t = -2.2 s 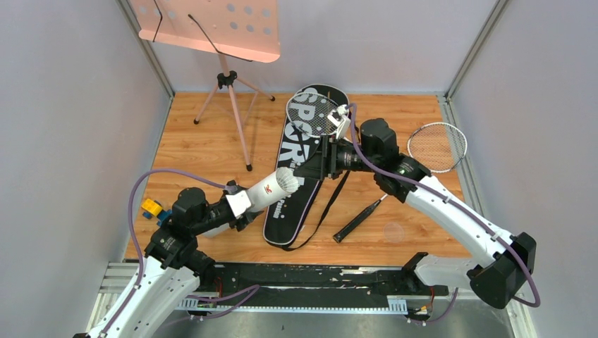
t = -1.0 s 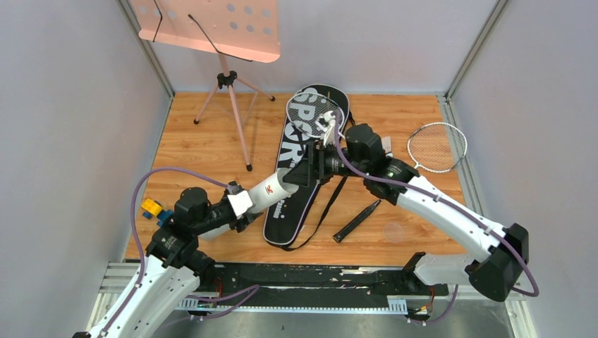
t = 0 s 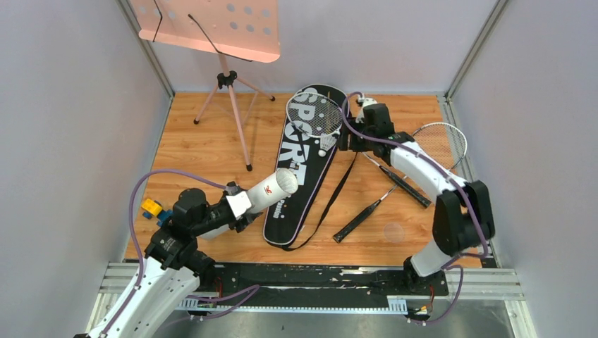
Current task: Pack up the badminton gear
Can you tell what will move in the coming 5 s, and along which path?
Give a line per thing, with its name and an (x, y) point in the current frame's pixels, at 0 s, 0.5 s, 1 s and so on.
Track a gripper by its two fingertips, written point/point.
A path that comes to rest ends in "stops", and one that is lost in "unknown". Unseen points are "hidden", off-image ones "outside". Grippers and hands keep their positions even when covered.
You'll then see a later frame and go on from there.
white shuttlecock: (326, 145) (326, 145) (326, 145) (326, 146) (326, 148) (332, 148) (321, 154) (305, 163) (290, 174) (290, 176) hidden
robot's right gripper: (339, 143)/(353, 143) (327, 132)/(335, 132) (328, 140)/(328, 140) (325, 130)/(334, 129) (327, 139)/(327, 139) (330, 139)/(331, 139) (323, 152)/(323, 152) (306, 166)/(306, 166) (286, 178)/(289, 171) (292, 169)/(303, 155) (282, 175)/(294, 163)

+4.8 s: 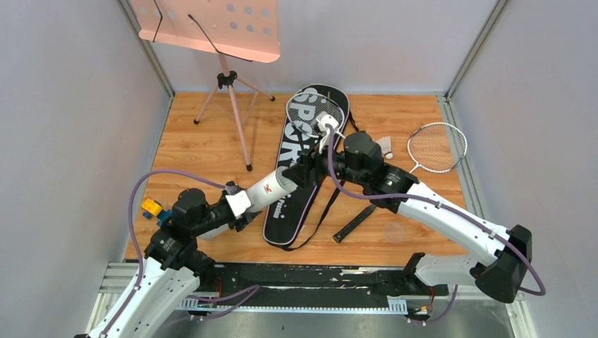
white shuttlecock: (384, 147) (384, 147) hidden hidden (384, 147) (384, 147) (383, 146) (378, 144) (365, 136) (343, 137) (317, 154)
robot's right gripper: (284, 172)/(296, 160) (278, 177)/(290, 165) (305, 160)/(321, 147) (359, 132)/(378, 140) (378, 126)/(389, 137) (383, 135)/(393, 146) (388, 137)/(394, 143) (392, 133)/(393, 133) (382, 124)/(382, 124) (355, 126)/(355, 127) (326, 142)/(326, 142)

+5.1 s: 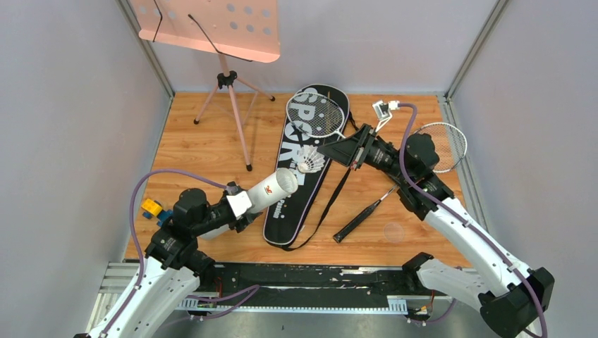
white shuttlecock: (310, 160) (296, 169) (290, 177) hidden hidden hidden hidden hidden hidden hidden hidden
robot's right gripper: (319, 146)/(319, 146) (304, 154)/(304, 154) (302, 162)/(304, 163) (291, 175)/(296, 175) (279, 177)/(286, 176) (274, 177)/(282, 174) (280, 177)/(292, 171) (323, 190)/(333, 191) (371, 222)/(379, 231) (382, 225)/(390, 234) (378, 227)/(387, 234)

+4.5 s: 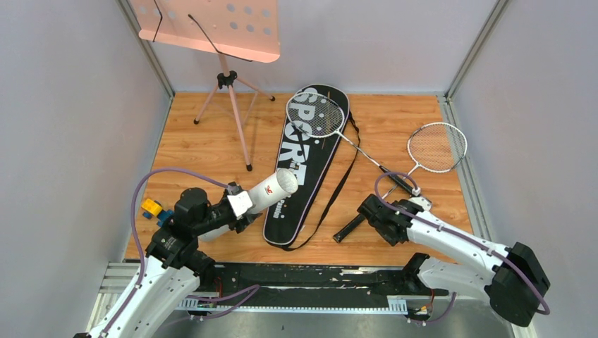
clear plastic tube lid: hidden hidden (390, 237) (390, 235) hidden hidden (306, 169) (291, 180) stops
robot's right gripper: (382, 226)/(390, 234) (378, 227)/(387, 234) (381, 229)/(382, 231) (382, 225)/(383, 226) (378, 192)/(378, 193) (329, 178)/(330, 178) (307, 176)/(308, 175) (292, 187)/(293, 186) (287, 189)/(287, 188) stops

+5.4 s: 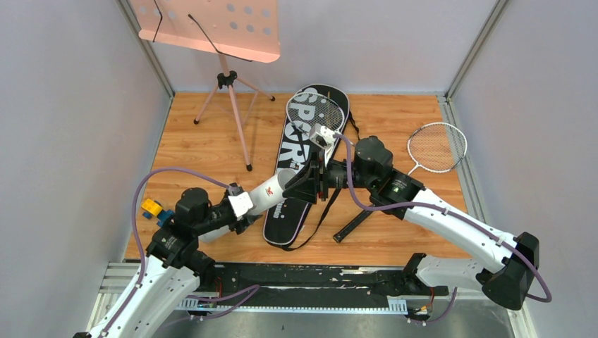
white shuttlecock tube: (248, 206) (248, 206) (248, 207) (248, 208) (248, 208) (248, 208) (246, 205) (240, 193) (229, 181) (225, 184) (229, 187)
clear plastic tube lid: (287, 180) (287, 180) (287, 181) (287, 181) (287, 182) (286, 181) (284, 175) (269, 148) (237, 121) (214, 125) hidden
robot's left gripper: (253, 196)/(262, 215) (254, 195)/(263, 215) (254, 196)/(262, 215) (252, 197)/(261, 216) (251, 199)/(260, 218) (251, 199)/(260, 218) (251, 193)/(261, 212) (242, 181)/(257, 194) (219, 174)/(239, 174) (210, 178)/(229, 172) (206, 170)/(229, 161)
robot's right gripper: (283, 193)/(285, 186) (284, 188)/(288, 177) (282, 188)/(287, 176) (277, 189)/(282, 177) (275, 189)/(281, 176) (284, 193)/(290, 181) (296, 187)/(308, 169) (320, 191)/(336, 177) (340, 198)/(355, 182) (344, 204)/(359, 188) (345, 202)/(362, 191)

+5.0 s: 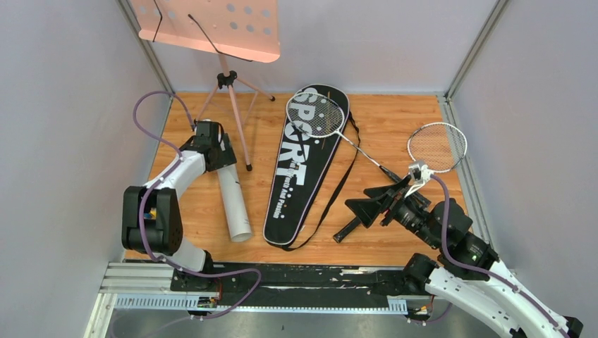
white racket with black handle: (356, 148) (356, 148) (356, 148) (356, 148) (356, 148) (356, 148) (356, 146) (358, 154) (359, 171) (352, 169) (351, 168)
robot's left gripper: (205, 170)/(229, 161) (206, 160)/(231, 152) (245, 181)/(264, 184) (241, 179)/(261, 184) (241, 180)/(260, 185) (241, 180)/(260, 185) (241, 181)/(261, 185) (241, 181)/(261, 185) (244, 184)/(263, 188) (290, 212)/(306, 223) (321, 221)/(339, 237)
robot's right gripper: (346, 201)/(363, 190) (337, 199)/(358, 197) (331, 195)/(355, 185) (351, 164)/(363, 158) (357, 156)/(369, 149) (359, 159)/(369, 154) (359, 154)/(361, 153) (357, 159)/(359, 159) (355, 177)/(356, 178) (345, 174)/(346, 175) (345, 172)/(346, 174)

